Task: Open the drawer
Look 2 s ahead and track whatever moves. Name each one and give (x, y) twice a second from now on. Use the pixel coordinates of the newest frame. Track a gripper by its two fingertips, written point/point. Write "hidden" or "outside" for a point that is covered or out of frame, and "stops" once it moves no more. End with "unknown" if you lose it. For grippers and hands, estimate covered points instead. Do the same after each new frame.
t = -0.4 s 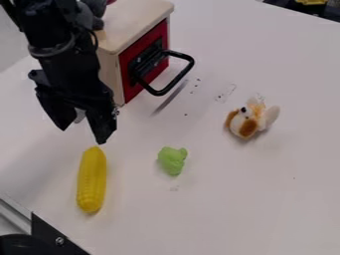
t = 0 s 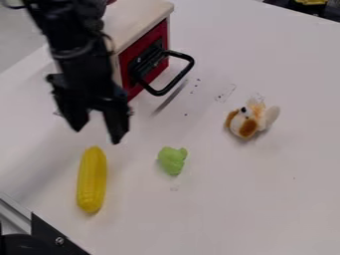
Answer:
red drawer with black handle: (148, 63) (148, 63) (148, 63) (153, 65) (158, 68)
black robot gripper: (78, 131)/(116, 143) (133, 100)/(169, 109) (150, 92)/(183, 104) (168, 96)/(189, 105) (179, 103)/(190, 108)

